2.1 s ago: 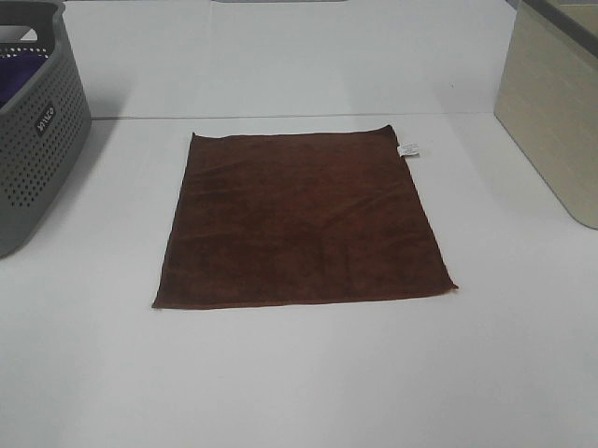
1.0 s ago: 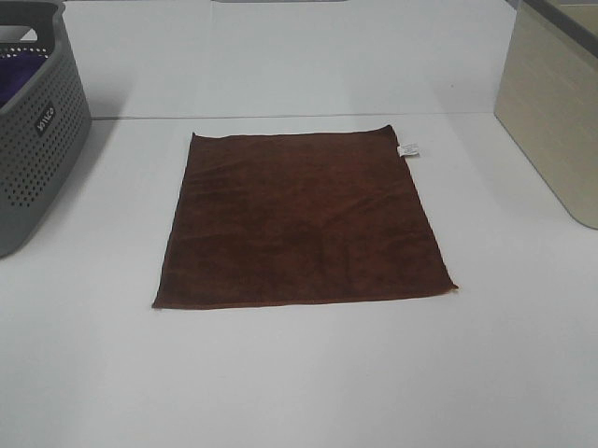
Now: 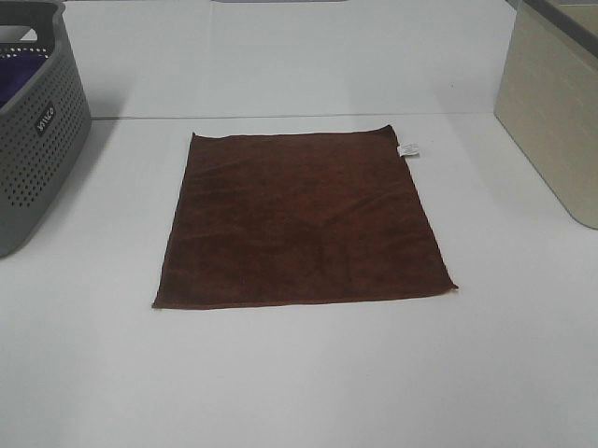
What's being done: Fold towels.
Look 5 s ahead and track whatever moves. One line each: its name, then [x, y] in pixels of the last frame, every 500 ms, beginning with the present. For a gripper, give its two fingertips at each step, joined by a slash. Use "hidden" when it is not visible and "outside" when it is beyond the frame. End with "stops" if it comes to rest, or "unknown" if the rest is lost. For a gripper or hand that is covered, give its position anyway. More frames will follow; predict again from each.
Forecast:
left gripper: outside outside outside outside outside outside [47, 193]/[25, 233] [119, 218]/[86, 255] [173, 232]/[135, 266] [210, 236]/[171, 267] [211, 253]/[204, 262]
right gripper: outside outside outside outside outside outside [534, 182]/[573, 202] [473, 209]/[514, 227] [431, 228]/[470, 246] [406, 240]/[441, 260] [407, 256]/[415, 264]

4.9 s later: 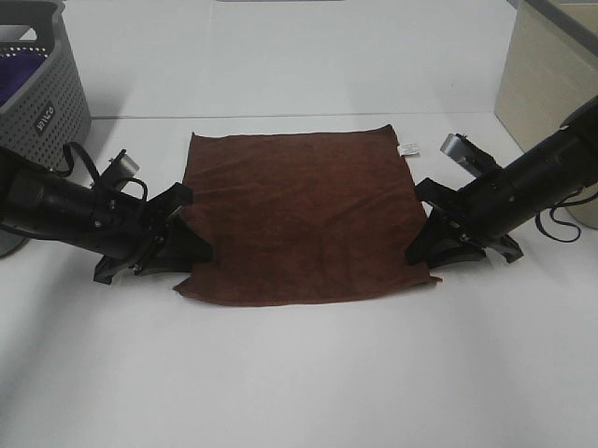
brown towel: [301, 220] [297, 238] [289, 264] [288, 228] [288, 196] [286, 194] [286, 201] [286, 202] [284, 202] [282, 202] [275, 202]
left gripper: [212, 252]/[204, 262] [193, 283]/[189, 290] [169, 320]/[163, 329] [180, 234]/[175, 242] [191, 149]/[187, 157] [198, 155]/[192, 162] [214, 156]/[182, 175] [205, 159]/[164, 178] [197, 167]/[163, 182] [190, 179]/[171, 189] [184, 184]/[177, 189]
right gripper: [406, 256]/[416, 263] [412, 280]/[417, 288] [419, 311]/[424, 319] [410, 230]/[414, 238] [396, 151]/[399, 158] [387, 156]/[391, 163] [362, 158]/[392, 174] [380, 152]/[424, 169] [393, 153]/[442, 169] [400, 158]/[450, 173] [406, 163]/[457, 177]

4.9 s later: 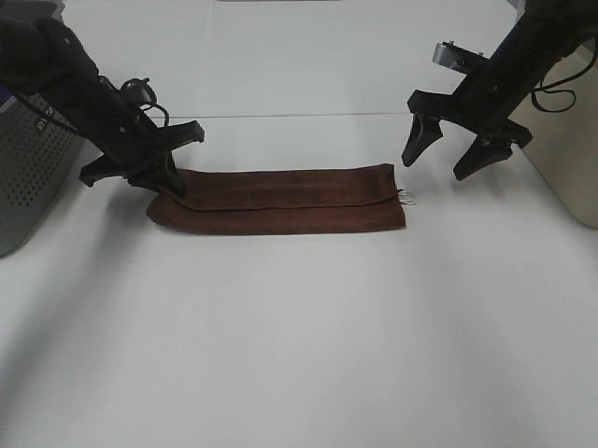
brown towel: [279, 202] [253, 202] [296, 197] [298, 198] stops
left gripper: [185, 189]/[178, 194] [183, 153]/[176, 155] [303, 145]/[295, 149] [287, 117]/[272, 132] [272, 89]/[249, 116] [258, 64]/[227, 100] [258, 66]/[227, 101] [259, 66]/[229, 102] [204, 25]/[173, 46] outside outside
right gripper: [406, 162]/[457, 176] [405, 163]/[457, 177] [403, 161]/[454, 176] [366, 141]/[408, 167] [329, 121]/[362, 157] [295, 105]/[320, 150] [296, 149]/[322, 186] [300, 157]/[326, 191] [329, 107]/[367, 138] [404, 34]/[458, 60] [496, 83]/[560, 103]

